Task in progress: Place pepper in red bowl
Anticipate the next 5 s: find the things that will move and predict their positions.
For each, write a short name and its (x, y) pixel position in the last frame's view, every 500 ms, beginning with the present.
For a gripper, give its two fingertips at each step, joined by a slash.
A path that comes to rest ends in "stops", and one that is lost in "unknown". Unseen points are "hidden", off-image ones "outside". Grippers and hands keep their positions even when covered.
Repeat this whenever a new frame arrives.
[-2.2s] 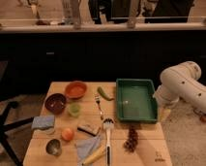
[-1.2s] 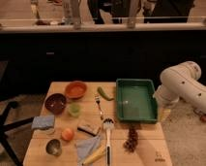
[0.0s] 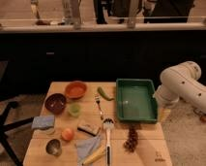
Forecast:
robot's right gripper: (159, 121)/(153, 97) (159, 121)/(153, 97) (159, 121)/(153, 98) (143, 116)/(140, 94) (130, 110)/(131, 89) (122, 107)/(126, 87) (122, 107)/(126, 87) (115, 109)/(120, 90) (108, 109)/(112, 90) (102, 107)/(105, 88) (101, 107)/(104, 90)

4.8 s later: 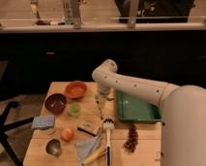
green chili pepper: (104, 95) (104, 95) (104, 95) (104, 95) (104, 95) (102, 96) (100, 95) (99, 92) (95, 88) (91, 86) (85, 86)
robot's right gripper: (100, 107)/(104, 89) (100, 106)/(104, 90) (100, 103)/(105, 88) (101, 105)/(107, 90) (102, 106)/(106, 94) (104, 102)/(105, 98) (105, 99)/(105, 98) (105, 96)/(105, 95) (100, 92)/(100, 91) (97, 91)/(97, 90) (91, 90)/(91, 89)

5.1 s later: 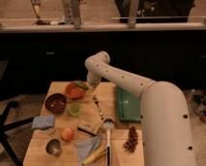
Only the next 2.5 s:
green chili pepper: (83, 86) (78, 86) stops
robot's right gripper: (90, 90)/(90, 89) (84, 89)/(84, 88) (81, 89)/(81, 88) (82, 89)/(82, 88) (83, 89)/(82, 88) (83, 94)/(82, 84)

